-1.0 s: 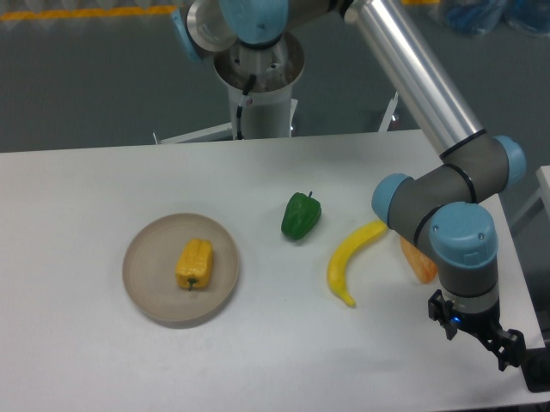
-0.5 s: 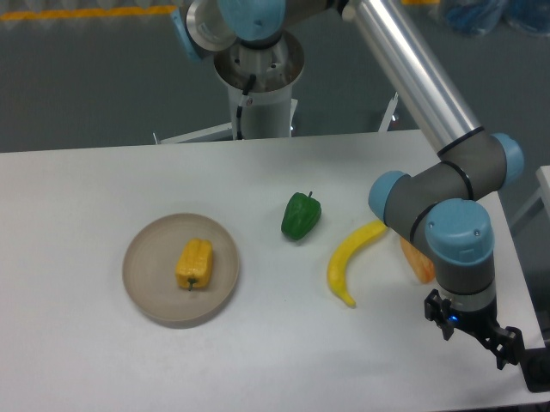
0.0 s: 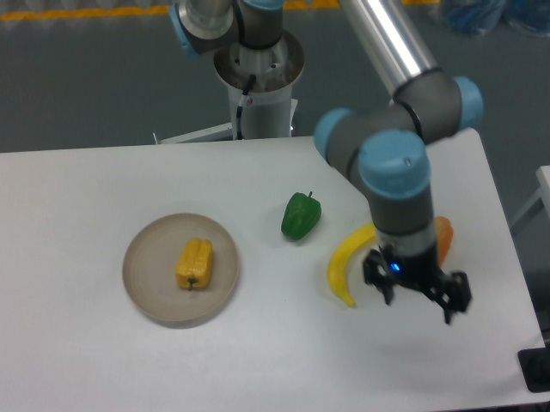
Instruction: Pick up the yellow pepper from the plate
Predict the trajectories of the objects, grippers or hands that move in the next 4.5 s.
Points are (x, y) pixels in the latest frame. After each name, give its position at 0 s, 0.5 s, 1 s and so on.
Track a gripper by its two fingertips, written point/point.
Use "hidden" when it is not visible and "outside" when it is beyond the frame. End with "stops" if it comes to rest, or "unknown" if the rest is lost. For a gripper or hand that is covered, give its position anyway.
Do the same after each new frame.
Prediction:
yellow pepper: (194, 264) (194, 264) (194, 264) (194, 264) (194, 264) (191, 267) (201, 262) (232, 248) (269, 239) (305, 229)
gripper: (453, 324)/(397, 306) (318, 261)/(267, 249) (244, 260)/(198, 249) (225, 258)/(181, 245) (217, 261)/(175, 247) (209, 267)/(183, 258) (207, 266)/(191, 260) (263, 239)/(246, 232) (338, 226)/(321, 218) (335, 227)/(318, 219)

